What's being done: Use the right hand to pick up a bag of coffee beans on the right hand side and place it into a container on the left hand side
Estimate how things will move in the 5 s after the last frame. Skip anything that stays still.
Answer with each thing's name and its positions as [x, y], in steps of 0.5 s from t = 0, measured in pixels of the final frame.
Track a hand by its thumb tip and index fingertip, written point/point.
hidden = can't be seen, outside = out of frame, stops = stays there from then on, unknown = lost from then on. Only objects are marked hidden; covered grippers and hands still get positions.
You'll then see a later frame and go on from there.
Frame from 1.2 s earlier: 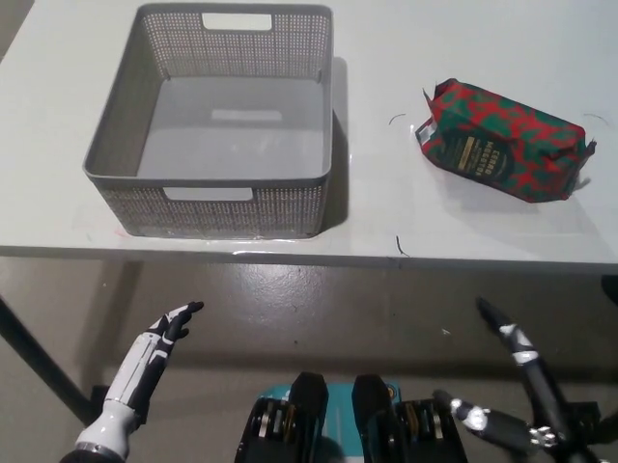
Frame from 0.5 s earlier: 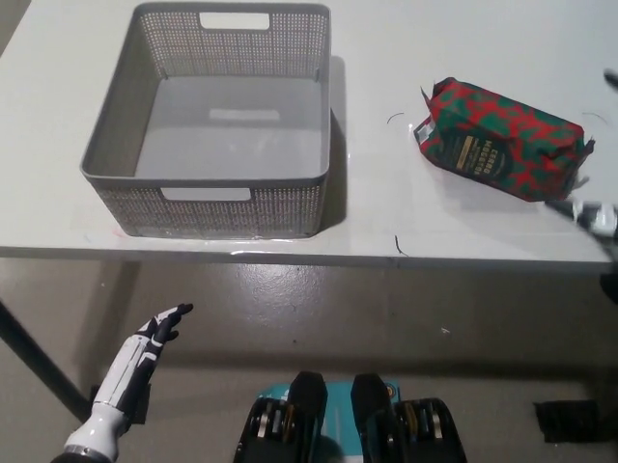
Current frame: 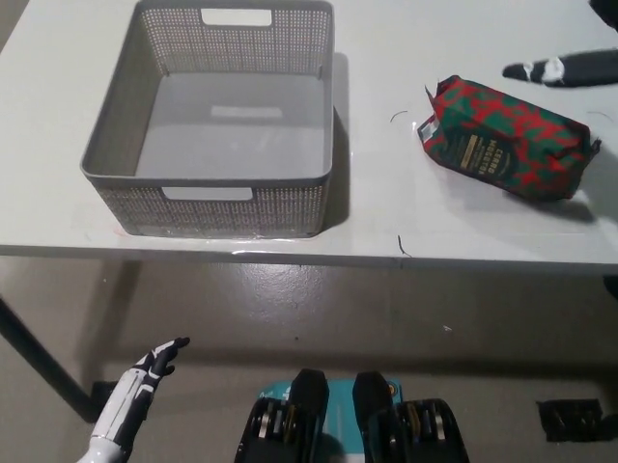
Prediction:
red and green coffee bag: [507, 140] [507, 140] [507, 140] [507, 140] [507, 140] [505, 142] [503, 145] [506, 138] [519, 105] hidden hidden
left hand: [174, 368]/[189, 340] [175, 367]/[190, 339] [175, 365]/[190, 338] [176, 363]/[191, 336] [177, 359]/[192, 332] [179, 347]/[195, 320] [182, 331]/[198, 305] [183, 324]/[199, 299] [185, 323]/[200, 298] [186, 325]/[202, 300] [188, 329]/[206, 304]
right hand: [504, 72]/[582, 0] [488, 19]/[543, 0] [503, 66]/[540, 3] [498, 110]/[532, 56] [486, 130]/[516, 77] [479, 150]/[508, 96] [476, 172]/[505, 113] [484, 158]/[508, 99] [500, 118]/[524, 63] outside outside

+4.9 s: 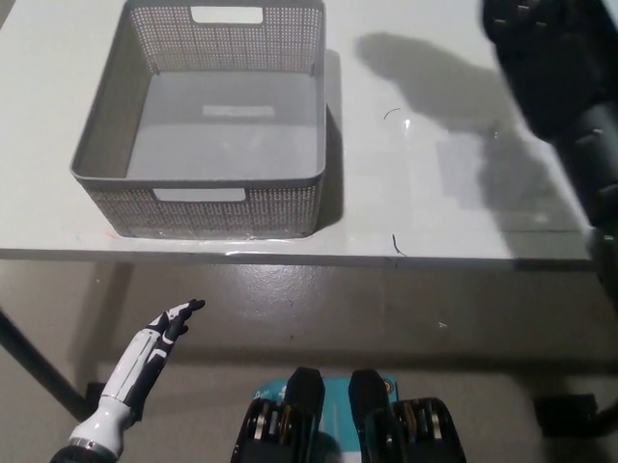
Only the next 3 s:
red and green coffee bag: hidden [268, 0] [251, 74] [244, 121] stops
left hand: [187, 328]/[205, 303] [193, 334]/[210, 309] [197, 326]/[215, 301] [206, 314]/[225, 290] [211, 310]/[230, 287] [210, 314]/[229, 290] [214, 324]/[231, 299]
right hand: outside outside outside outside [392, 12]/[483, 0] [418, 174]/[487, 117] [442, 333]/[498, 257]

